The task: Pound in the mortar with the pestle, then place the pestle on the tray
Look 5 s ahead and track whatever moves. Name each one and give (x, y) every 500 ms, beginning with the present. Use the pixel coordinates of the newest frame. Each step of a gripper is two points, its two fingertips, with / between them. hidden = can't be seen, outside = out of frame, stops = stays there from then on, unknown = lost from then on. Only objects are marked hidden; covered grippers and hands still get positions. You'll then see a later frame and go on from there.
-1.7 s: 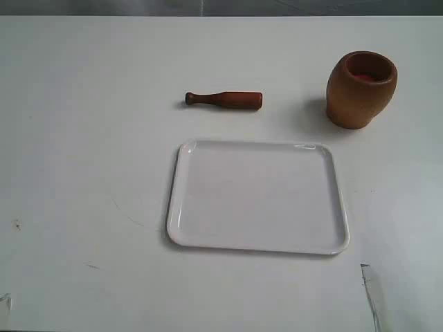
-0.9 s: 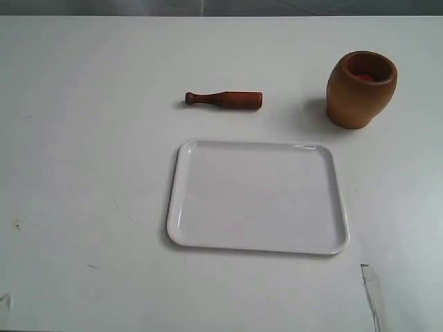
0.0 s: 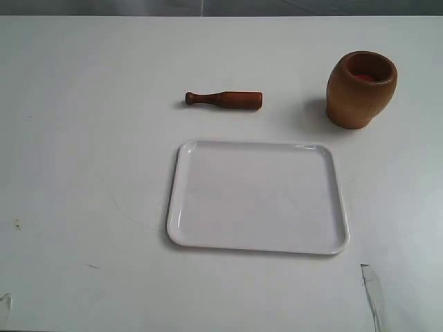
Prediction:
brown wooden pestle: (224, 100) (224, 100) (224, 100) (224, 100) (224, 100) (224, 100) (224, 100) (224, 100) (224, 102) (232, 87) (253, 46)
robot's right gripper: outside outside outside outside outside outside (209, 62)/(209, 62) (199, 93)/(203, 82) (197, 110)/(203, 94) (198, 108)/(201, 100) (186, 40)/(192, 31)

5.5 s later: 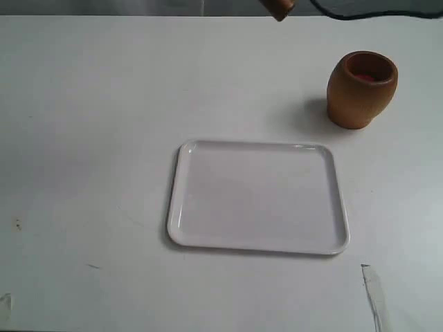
brown wooden pestle: (275, 4) (388, 7) (401, 30) (379, 40) (392, 19) (395, 14) (397, 9) (391, 15) (388, 19) (384, 25) (373, 41)
robot's right gripper: outside outside outside outside outside (374, 5)/(388, 3) outside outside (366, 20)/(380, 17) outside outside

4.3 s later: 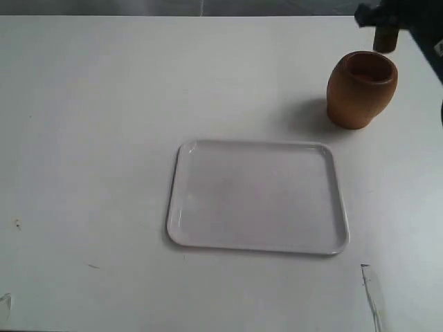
brown wooden pestle: (389, 19) (378, 35) (366, 50) (379, 30) (401, 6) (325, 34) (262, 121) (250, 167) (243, 188) (227, 210) (223, 216)
robot's right gripper: outside outside (360, 21)/(373, 18) outside outside outside (218, 99)/(226, 93) (214, 161)/(221, 156) (214, 165)/(222, 161) (204, 112)/(204, 112) outside

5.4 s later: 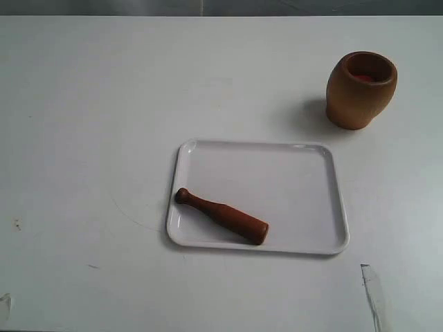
robot's right gripper: outside outside (439, 99)/(439, 99) (435, 110)/(435, 110) outside outside outside outside stops

